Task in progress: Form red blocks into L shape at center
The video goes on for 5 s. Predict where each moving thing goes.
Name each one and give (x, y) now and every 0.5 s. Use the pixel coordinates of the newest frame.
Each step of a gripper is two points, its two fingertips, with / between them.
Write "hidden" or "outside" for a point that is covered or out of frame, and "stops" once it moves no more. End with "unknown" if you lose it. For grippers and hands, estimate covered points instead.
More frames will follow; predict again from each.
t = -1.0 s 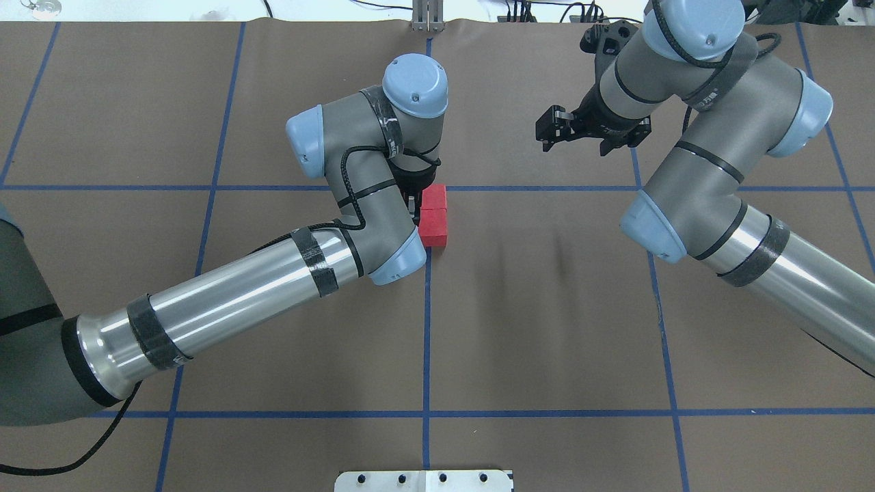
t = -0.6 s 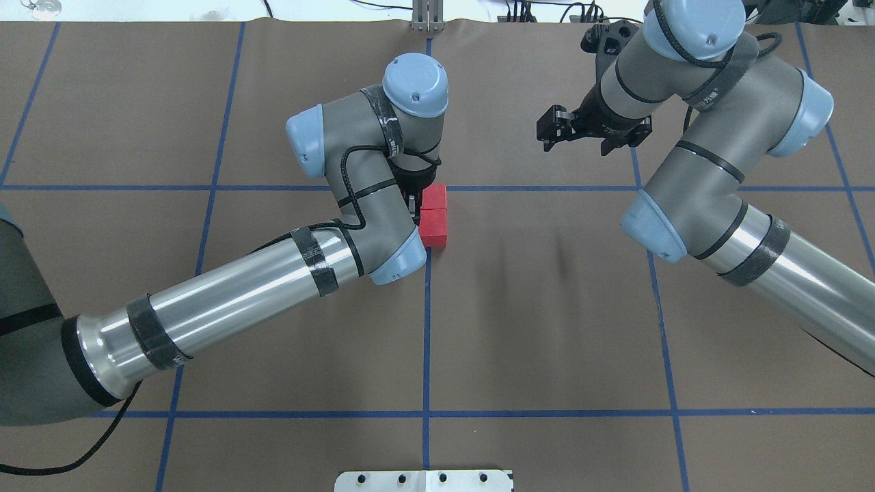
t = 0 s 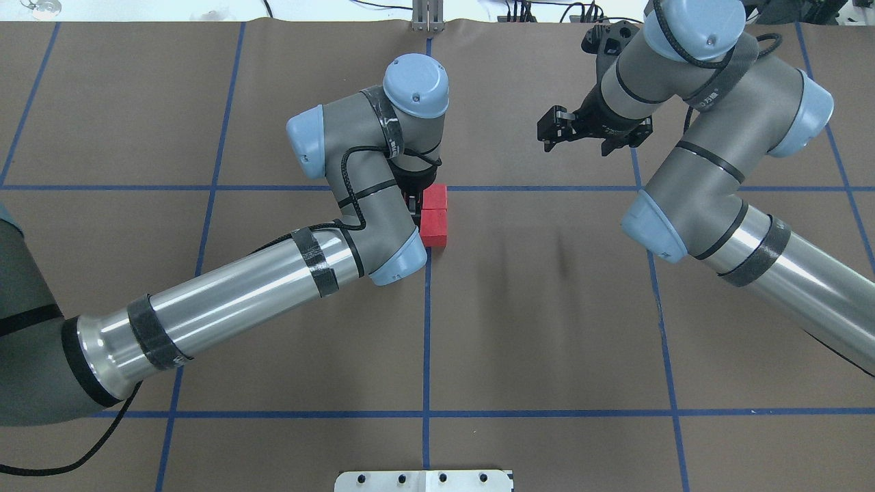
robot's left gripper: (411, 226)/(411, 189) (410, 227)/(411, 184) (389, 224)/(391, 182) (339, 225)/(350, 183) (232, 190)/(271, 158) (133, 135)/(193, 126) (6, 107)/(70, 112) outside outside outside outside
robot's right gripper: (549, 146)/(602, 149) (549, 146)/(602, 149) (548, 143)/(601, 146) (555, 133)/(608, 137) (619, 112)/(673, 111) (749, 98)/(802, 92) outside outside outside outside outside

